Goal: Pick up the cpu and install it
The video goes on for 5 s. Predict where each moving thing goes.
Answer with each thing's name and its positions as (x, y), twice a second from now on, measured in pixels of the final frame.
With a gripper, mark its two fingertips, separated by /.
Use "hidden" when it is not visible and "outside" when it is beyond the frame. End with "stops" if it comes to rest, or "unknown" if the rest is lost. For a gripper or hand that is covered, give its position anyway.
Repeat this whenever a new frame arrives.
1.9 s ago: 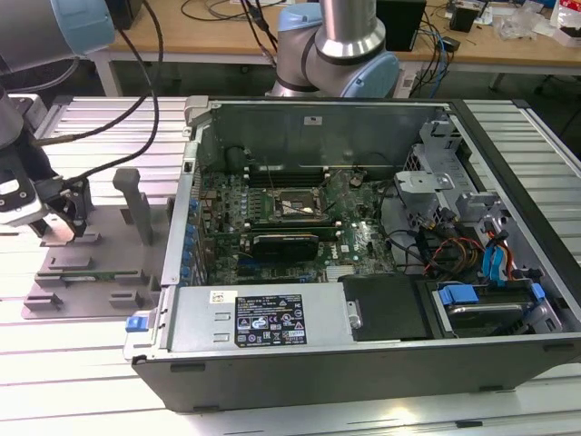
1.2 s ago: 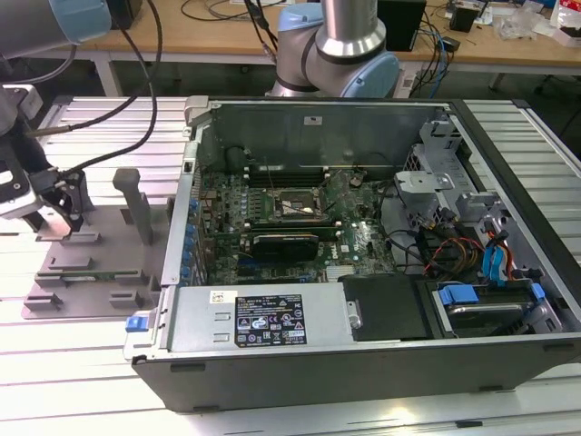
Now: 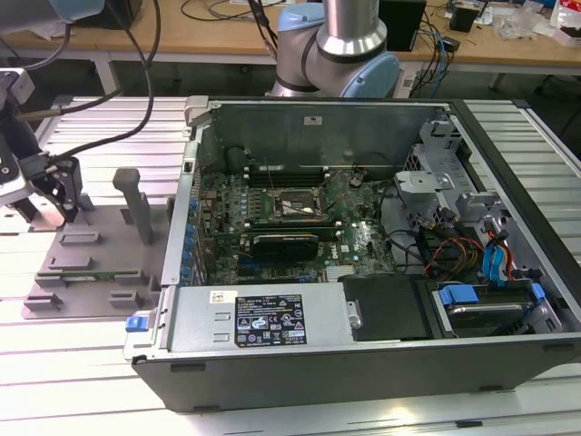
silver cpu chip: (47, 216) (44, 212) (40, 207) (36, 201) (30, 193) (24, 183) (17, 174) (11, 165) (5, 155) (1, 143) (0, 132)
gripper: (77, 222)/(45, 223) (74, 217)/(41, 218) (71, 212)/(37, 213) (68, 208)/(34, 209) (62, 198)/(27, 199) (58, 191)/(22, 192) (52, 181)/(15, 182) (46, 172)/(8, 173) (41, 164)/(2, 165) (33, 151)/outside (26, 140)/outside

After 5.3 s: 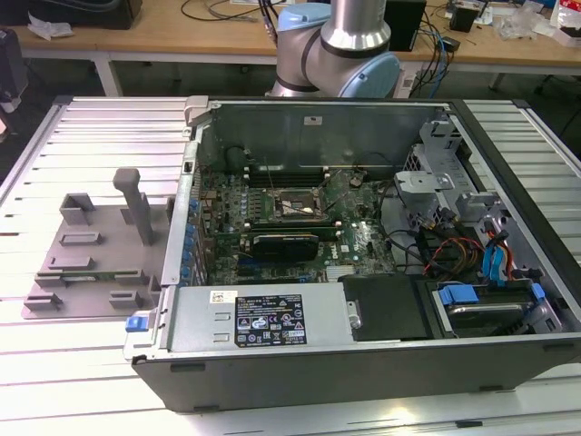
silver cpu chip: (0, 125) (0, 126) (1, 127) (1, 127) (2, 127) (3, 127) (5, 127) (8, 127) (11, 127) (14, 127) (17, 127)
gripper: (25, 138)/outside (32, 138)/outside (36, 138)/outside (37, 138)/outside (38, 138)/outside (40, 137)/outside (43, 137)/(2, 138) (46, 137)/(5, 138) (48, 137)/(7, 138) (52, 137)/(11, 138) (55, 137)/(13, 138)

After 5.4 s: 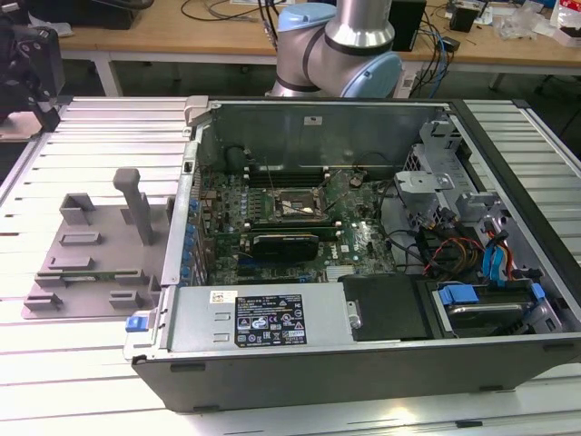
silver cpu chip: (19, 127) (26, 127) (33, 126) (41, 126) (49, 126) (70, 126) (99, 126) (127, 126) (156, 126) (183, 126) (205, 129)
gripper: (58, 137)/(16, 138) (65, 137)/(23, 138) (70, 136)/(29, 137) (75, 136)/(34, 137) (88, 136)/(47, 137) (105, 136)/(64, 137) (129, 135)/(88, 136) (150, 135)/(110, 136) (176, 135)/(136, 136) (209, 134)/(169, 135) (236, 135)/(198, 136)

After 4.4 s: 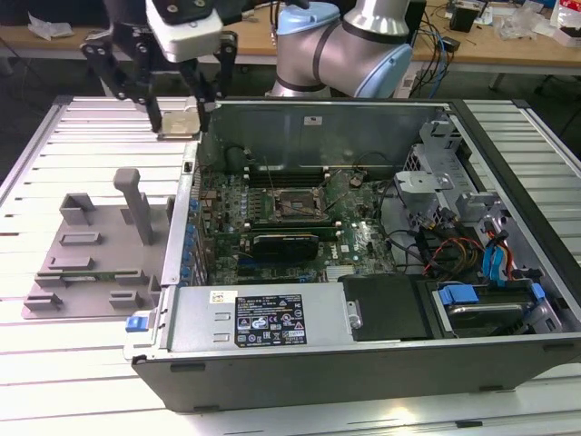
silver cpu chip: (179, 125) (201, 128) (223, 132) (244, 135) (257, 139) (267, 144) (277, 148) (287, 153) (291, 155) stops
gripper: (198, 134)/(159, 135) (233, 134)/(195, 135) (252, 137)/(214, 138) (269, 142)/(231, 142) (292, 149)/(256, 150) (302, 156)/(267, 156) (307, 159)/(274, 159) (306, 160)/(274, 160) (306, 159)/(275, 159) (308, 161)/(278, 161) (311, 163)/(281, 163)

